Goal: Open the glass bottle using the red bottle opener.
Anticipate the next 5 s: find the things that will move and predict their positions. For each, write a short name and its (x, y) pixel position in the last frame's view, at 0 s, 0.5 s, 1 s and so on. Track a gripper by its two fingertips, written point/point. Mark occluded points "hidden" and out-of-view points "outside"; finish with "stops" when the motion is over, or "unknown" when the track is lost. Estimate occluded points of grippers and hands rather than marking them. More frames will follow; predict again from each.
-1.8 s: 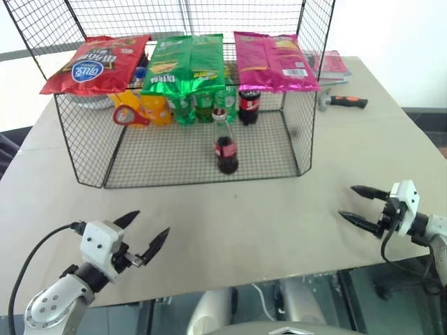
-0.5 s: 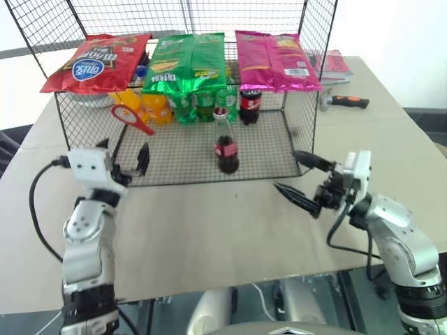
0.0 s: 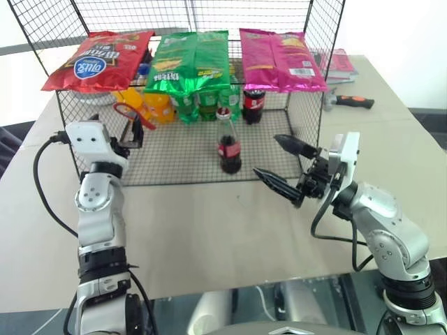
red bottle opener: (132, 115) (133, 114) (133, 107) (135, 108) (135, 107) (170, 127) (196, 153) (212, 165) (228, 176) (232, 183) (233, 186)
left gripper: (97, 114)/(137, 115) (112, 111)/(144, 113) (124, 111)/(130, 110) (126, 112)/(131, 111) (126, 112)/(129, 110) (157, 131)/(161, 128) (180, 155)/(184, 154) (199, 163)/(202, 164) (218, 171)/(221, 173) (222, 179)/(225, 180) (223, 179)/(226, 181)
right gripper: (274, 137)/(253, 168) (273, 137)/(251, 170) (275, 137)/(253, 170) (275, 137)/(252, 169) (275, 137)/(252, 169) (273, 150)/(254, 179) (264, 177)/(251, 204) (254, 190)/(246, 208) (243, 203)/(241, 211) (242, 211)/(240, 217) (236, 210)/(233, 225)

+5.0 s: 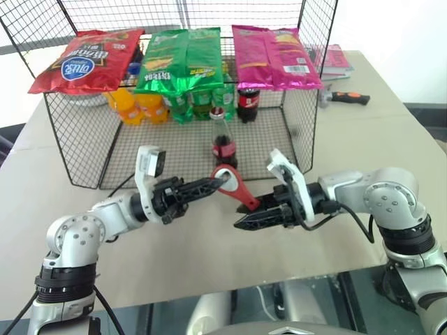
red bottle opener: (233, 186) (232, 187) (231, 186) (233, 186) (254, 166) (279, 142) (285, 133) (277, 133) (279, 133) (315, 140) (333, 144)
glass cola bottle: (223, 142) (223, 142) (223, 142) (223, 142) (224, 142) (225, 142) (226, 141) (226, 140) (224, 141) (234, 158) (250, 170)
red metal bottle cap: (217, 111) (217, 111) (217, 111) (217, 111) (218, 111) (219, 110) (221, 110) (222, 109) (217, 110) (228, 125) (248, 141)
left gripper: (223, 179)/(226, 181) (223, 180)/(226, 181) (222, 181)/(225, 182) (220, 167)/(221, 176) (213, 149)/(225, 162) (206, 132)/(230, 145) (208, 124)/(236, 139) (216, 123)/(242, 139) (221, 127)/(244, 139) (232, 144)/(257, 159) (246, 156)/(271, 174)
right gripper: (236, 210)/(233, 225) (233, 213)/(231, 224) (234, 214)/(232, 221) (235, 212)/(233, 217) (256, 185)/(251, 189) (283, 152)/(273, 156) (291, 139)/(278, 143) (285, 140)/(272, 143) (286, 140)/(274, 142) (319, 146)/(308, 147) (337, 149)/(325, 150)

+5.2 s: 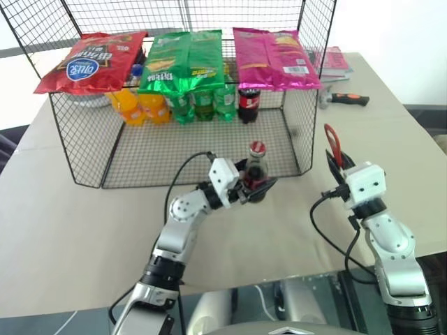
red bottle opener: (334, 144) (331, 146) (329, 144) (327, 142) (326, 140) (324, 139) (324, 139) (313, 142) (282, 149) (269, 151) (267, 149)
left gripper: (252, 158)/(277, 179) (254, 153)/(281, 181) (253, 146)/(276, 177) (253, 143)/(273, 175) (254, 142)/(274, 171) (255, 146)/(272, 167) (257, 147)/(270, 162) (258, 147)/(269, 160) stops
right gripper: (337, 149)/(325, 149) (335, 151)/(323, 151) (333, 149)/(321, 149) (331, 147)/(319, 148) (330, 144)/(318, 145) (329, 144)/(317, 144) (328, 143)/(316, 144) (317, 144)/(308, 146) (288, 144)/(285, 151) (275, 146)/(273, 154) (278, 139)/(276, 145)

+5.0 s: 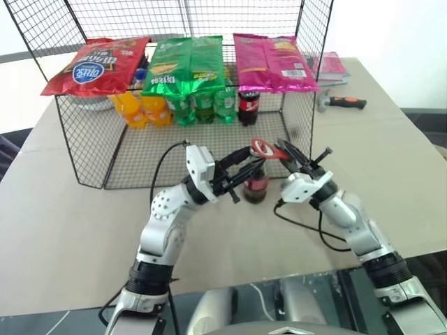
red bottle opener: (267, 149) (265, 149) (267, 147) (272, 143) (278, 134) (283, 122) (287, 117) (288, 117) (293, 121) (311, 148) (310, 194)
red metal bottle cap: (258, 147) (256, 147) (259, 147) (259, 148) (256, 150) (253, 150) (251, 151) (255, 173) (264, 217) stops
left gripper: (255, 147)/(265, 158) (252, 146)/(263, 158) (254, 146)/(264, 158) (256, 146)/(267, 158) (257, 145)/(269, 158) (255, 146)/(267, 158) (254, 145)/(267, 158) (255, 143)/(270, 161) (252, 144)/(270, 171) (229, 167)/(247, 192) (198, 192)/(216, 216)
right gripper: (278, 139)/(276, 145) (274, 139)/(272, 144) (277, 130)/(275, 136) (281, 121)/(278, 127) (286, 105)/(283, 111) (294, 95)/(290, 101) (299, 92)/(295, 99) (301, 94)/(297, 101) (304, 103)/(300, 109) (313, 148)/(305, 154) (311, 203)/(297, 219)

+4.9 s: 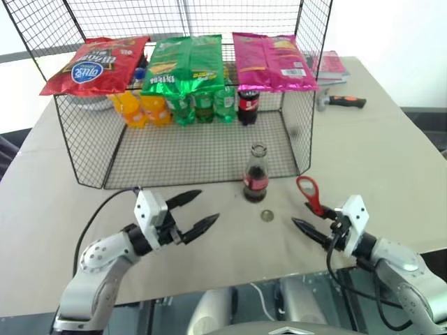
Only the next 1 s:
left gripper: (202, 191)/(219, 214) (182, 199)/(202, 221) (163, 207)/(185, 227)
right gripper: (306, 203)/(292, 218) (331, 201)/(317, 223) (356, 200)/(342, 228)

